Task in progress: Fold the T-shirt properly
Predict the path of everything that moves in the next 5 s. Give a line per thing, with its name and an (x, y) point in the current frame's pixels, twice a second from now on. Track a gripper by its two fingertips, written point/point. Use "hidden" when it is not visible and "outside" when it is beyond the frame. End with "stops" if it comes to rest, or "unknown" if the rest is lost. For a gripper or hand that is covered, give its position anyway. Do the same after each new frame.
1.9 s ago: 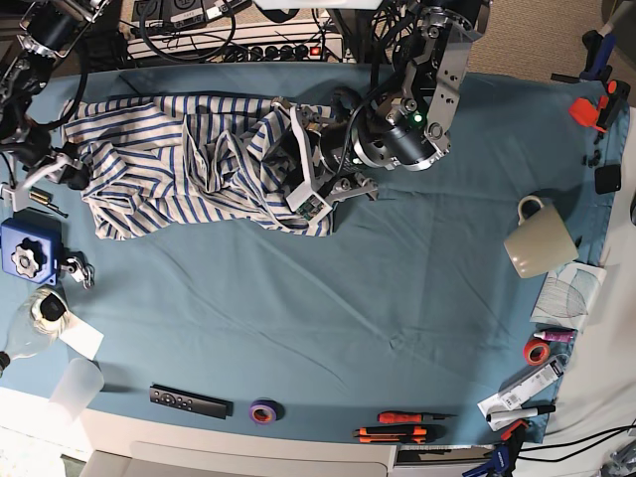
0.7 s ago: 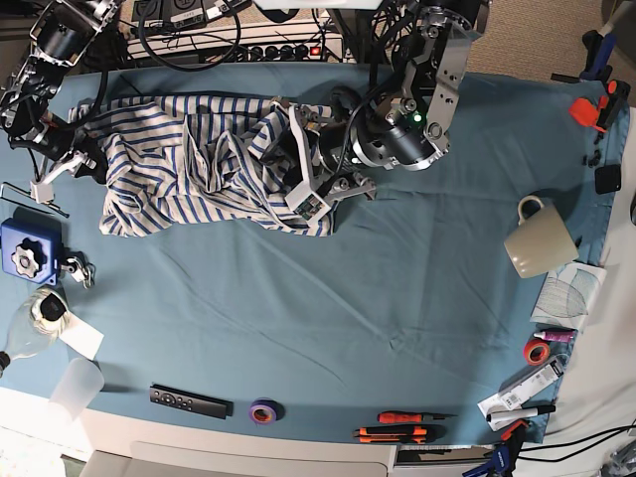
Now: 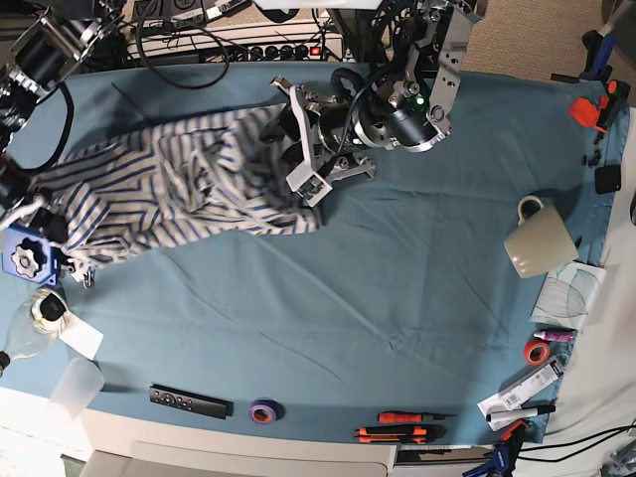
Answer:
blue and white striped T-shirt: (187, 184) (195, 184) (202, 184) (220, 180) (237, 177) (241, 176) (231, 174) (221, 172) stops
robot's left gripper: (281, 159)/(261, 141) (282, 154)/(263, 136) (320, 150)/(299, 132) (330, 158)/(308, 140) (343, 174)/(319, 157) (350, 176)/(327, 160) (379, 187)/(353, 174) (306, 188)/(283, 170) (275, 204)/(273, 203) (188, 157)/(187, 156) (217, 192)/(217, 191)
robot's right gripper: (66, 230)/(64, 229) (113, 246)/(111, 247) (128, 266)/(127, 267) (197, 232)/(196, 234) (230, 167)/(229, 170) (248, 147)/(246, 151) (256, 142)/(251, 153) (92, 206)/(83, 210) (51, 170)/(42, 170) (47, 163)/(38, 162) (48, 162)/(39, 162)

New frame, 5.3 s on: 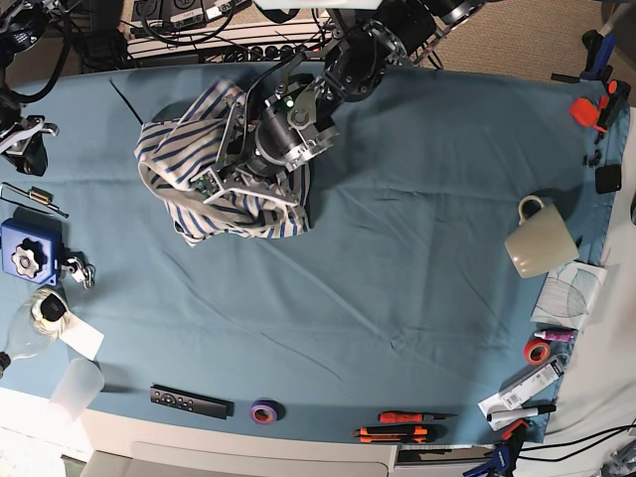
blue and white striped T-shirt: (226, 167) (228, 167) (228, 167) (228, 167) (228, 167) (228, 167) (235, 165) (240, 162) (234, 162) stops
robot's left gripper: (236, 179)/(235, 178) (248, 188)/(247, 187) (282, 194)/(281, 193) (320, 188)/(319, 187) (345, 201)/(344, 201) (378, 219)/(377, 218) (377, 221)/(376, 220) (377, 222)/(376, 221) (377, 222)/(376, 221) (439, 239)/(438, 238) (479, 194)/(478, 194)
robot's right gripper: (47, 162)/(39, 161) (47, 161)/(38, 161) (45, 166)/(37, 166) (44, 168)/(36, 167) (59, 174)/(50, 174) (127, 196)/(117, 199) (189, 162)/(181, 167) (222, 142)/(215, 148) (271, 98)/(266, 105) (190, 169)/(183, 175) (160, 176)/(152, 181)

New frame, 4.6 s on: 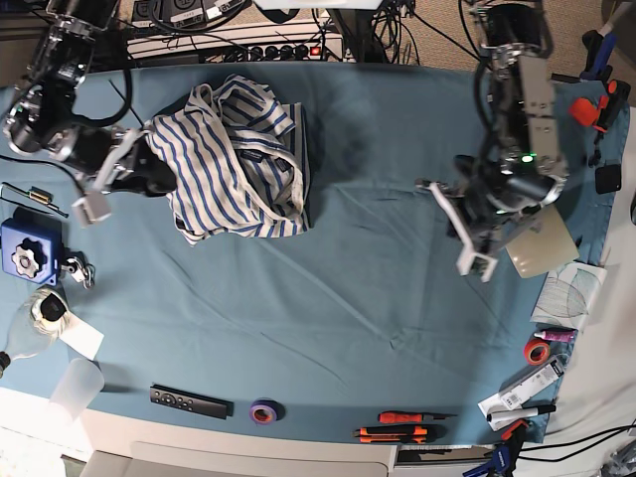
robot's left gripper: (451, 236)/(450, 236) (485, 183)/(484, 182) (500, 159)/(499, 158) (497, 126)/(496, 126) (494, 70)/(492, 69) (488, 22)/(487, 22) outside outside outside (452, 5)/(451, 5) (454, 14)/(453, 14)
robot's right gripper: (173, 175)/(166, 180) (161, 170)/(153, 175) (160, 162)/(152, 166) (162, 149)/(154, 153) (167, 105)/(160, 109) (170, 49)/(163, 53) outside outside outside (202, 17)/(195, 21) (191, 34)/(183, 38)

